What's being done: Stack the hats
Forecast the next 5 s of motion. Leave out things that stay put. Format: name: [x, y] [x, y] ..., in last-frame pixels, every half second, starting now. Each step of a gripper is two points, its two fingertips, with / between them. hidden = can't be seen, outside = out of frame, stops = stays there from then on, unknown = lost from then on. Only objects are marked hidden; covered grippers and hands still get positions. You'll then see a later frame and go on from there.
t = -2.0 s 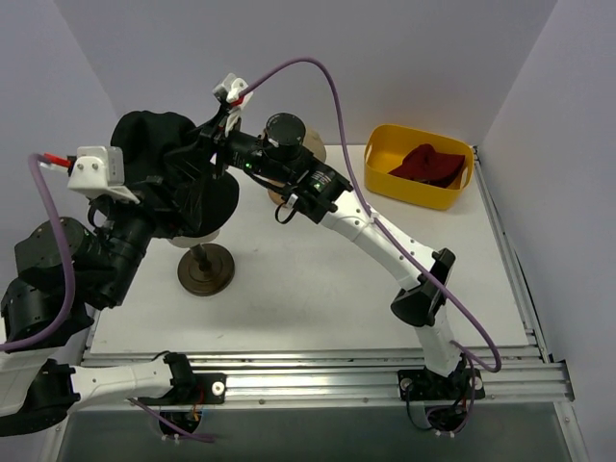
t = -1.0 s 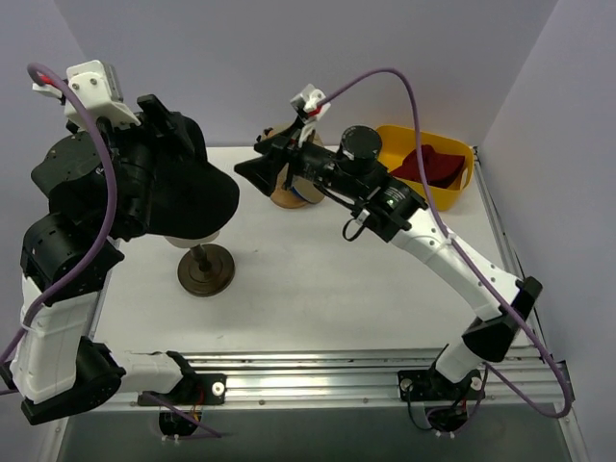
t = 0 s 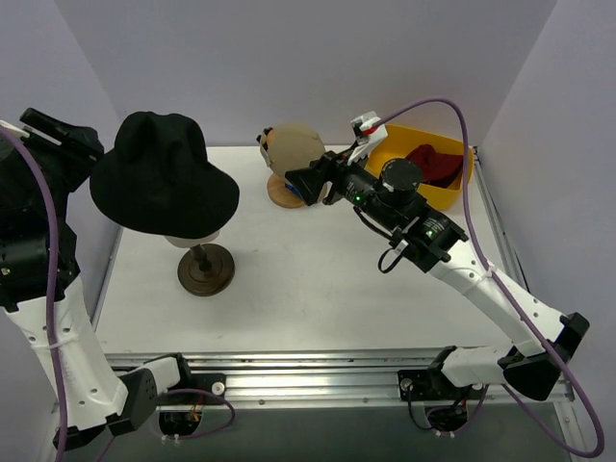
black bucket hat: [165, 179] [168, 181] [170, 180] [170, 181] [169, 181] [169, 183] [168, 185] [167, 189] [166, 190] stops
robot's left gripper: [71, 151]/[91, 129] [95, 197]/[102, 174] [102, 186]/[104, 173] [102, 184]/[102, 184] [106, 193]/[106, 193] [111, 201]/[111, 201] [114, 205]/[114, 205] [119, 211]/[119, 211] [119, 212]/[119, 212] [120, 214]/[120, 214] [122, 216]/[122, 216]
robot's right gripper: [288, 172]/[311, 162] [280, 169]/[302, 164] [259, 174]/[278, 170] [243, 177]/[259, 175] [234, 173]/[249, 173] [227, 180]/[241, 183] [226, 175]/[238, 180] [226, 178]/[231, 180] [223, 178]/[230, 180] [221, 182]/[226, 184] [223, 183]/[225, 184]

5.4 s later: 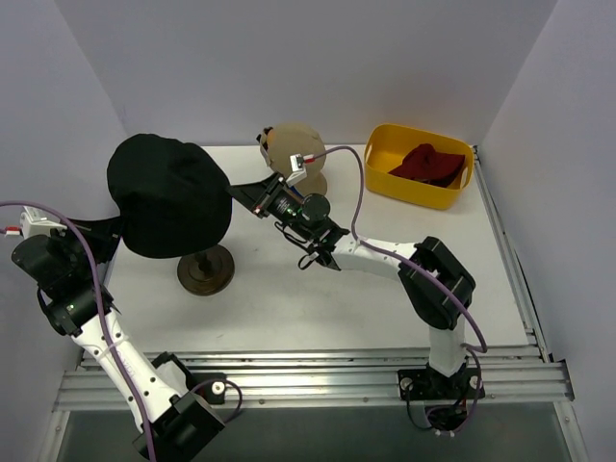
robot's left gripper: [122, 218]/[122, 218] [122, 218]/[122, 218] [116, 226]/[121, 215] [89, 210]/[98, 191] [100, 159]/[113, 142] [104, 157]/[119, 142] [117, 145]/[120, 142] [121, 141]/[121, 141] [124, 136]/[124, 136] [121, 142]/[121, 142] [119, 146]/[119, 146]
robot's right gripper: [228, 187]/[229, 188] [228, 188]/[229, 189] [234, 187]/[238, 189] [239, 158]/[245, 158] [219, 164]/[230, 164] [216, 165]/[224, 166] [222, 170]/[230, 171] [228, 173]/[236, 174] [230, 173]/[238, 174] [245, 154]/[253, 157] [242, 153]/[248, 156]

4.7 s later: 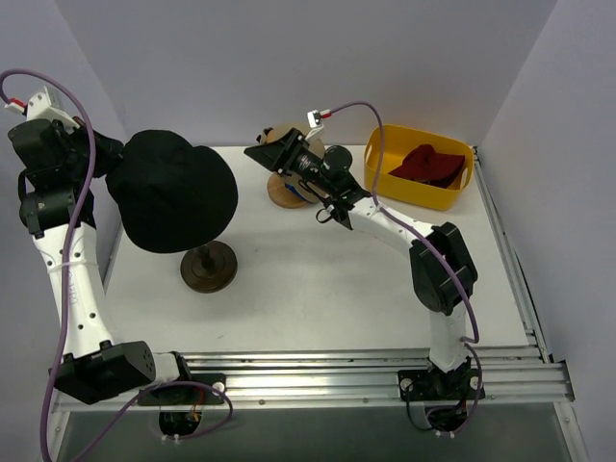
robot's left gripper: [121, 143]/[121, 143] [120, 149]/[120, 149] [116, 157]/[125, 151] [105, 163]/[121, 151] [94, 160]/[111, 147] [114, 145]/[132, 135] [120, 143]/[138, 134] [87, 137]/[123, 117] [182, 130]/[223, 129] [290, 190]/[330, 211] [297, 220]/[329, 233]
robot's right gripper: [246, 150]/[253, 153] [236, 158]/[243, 160] [229, 163]/[235, 165] [233, 164]/[235, 166] [230, 169]/[232, 170] [230, 170]/[231, 171] [230, 171]/[231, 171] [245, 171]/[251, 174] [289, 171]/[302, 173] [364, 169]/[385, 175] [406, 137]/[432, 148]

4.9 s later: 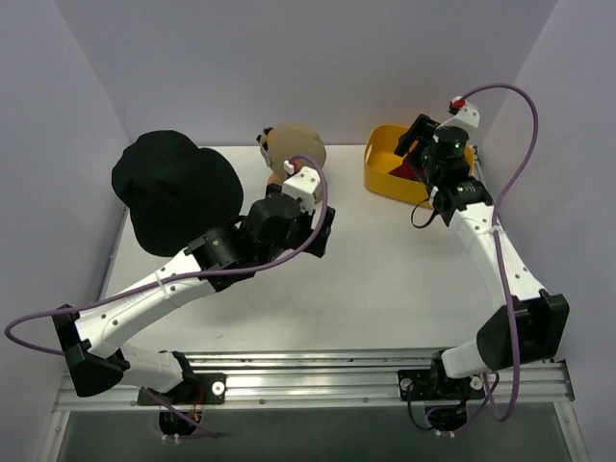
dark red bucket hat: [428, 167] [428, 167] [427, 167] [425, 167] [424, 167] [424, 167] [418, 169] [396, 195] [374, 222] [371, 266] [368, 279]
robot's left gripper: [296, 215]/[330, 230] [311, 245]/[339, 259] [321, 259]/[347, 274] [332, 267]/[357, 288] [330, 262]/[356, 282] [331, 261]/[357, 280] [329, 260]/[355, 280] [331, 260]/[357, 280] [316, 242]/[348, 261] [310, 250]/[342, 266] [334, 249]/[364, 266]
robot's right gripper: [402, 139]/[426, 149] [417, 157]/[437, 176] [413, 153]/[424, 177] [412, 156]/[420, 179] [414, 140]/[428, 158] [410, 153]/[428, 162] [424, 136]/[427, 137] [448, 112]/[452, 113] [392, 205]/[395, 205] [393, 264]/[399, 265] [400, 270]/[411, 275]

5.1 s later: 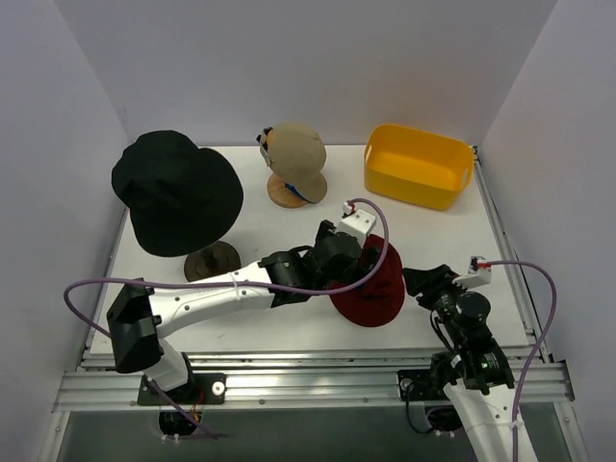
dark red bucket hat: [367, 281] [367, 281] [367, 281] [366, 280] [365, 280] [361, 280] [357, 276] [356, 259] [371, 272] [356, 278] [353, 279]
robot's left gripper: [337, 249]/[367, 265] [341, 257]/[367, 269] [340, 263]/[362, 272] [350, 262]/[360, 267] [348, 262]/[348, 262] [344, 263]/[344, 263] [345, 258]/[345, 258] [334, 241]/[336, 242] [329, 246]/[343, 252] [332, 251]/[347, 259] [333, 251]/[348, 259]
robot's right gripper: [404, 269]/[416, 275] [411, 271]/[423, 278] [411, 273]/[422, 280] [410, 273]/[421, 280] [397, 264]/[408, 271] [386, 253]/[394, 258] [390, 248]/[392, 250] [395, 236]/[397, 237] [380, 245]/[383, 245] [371, 240]/[380, 242] [385, 249]/[398, 254]

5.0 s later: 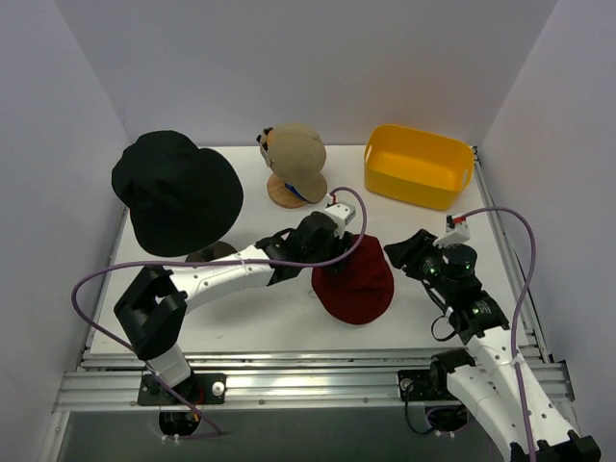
dark red bucket hat: [353, 279] [350, 279] [350, 277] [349, 232] [316, 178] [237, 153] [182, 162] [177, 172] [187, 158] [182, 162] [174, 168]
robot's left gripper: [334, 251]/[348, 259] [335, 251]/[343, 254] [338, 251]/[338, 251] [336, 220]/[336, 220] [294, 160]/[294, 160] [192, 149]/[192, 149] [145, 170]/[145, 170] [144, 180]/[144, 180] [113, 119]/[135, 114] [102, 108]/[127, 101] [52, 146]/[72, 131]
robot's right gripper: [385, 247]/[398, 253] [365, 265]/[375, 270] [376, 266]/[379, 268] [381, 223]/[384, 224] [358, 142]/[361, 142] [243, 117]/[247, 115] [197, 127]/[200, 125] [181, 132]/[184, 130] [203, 103]/[206, 102] [193, 110]/[195, 109] [183, 120]/[185, 119]

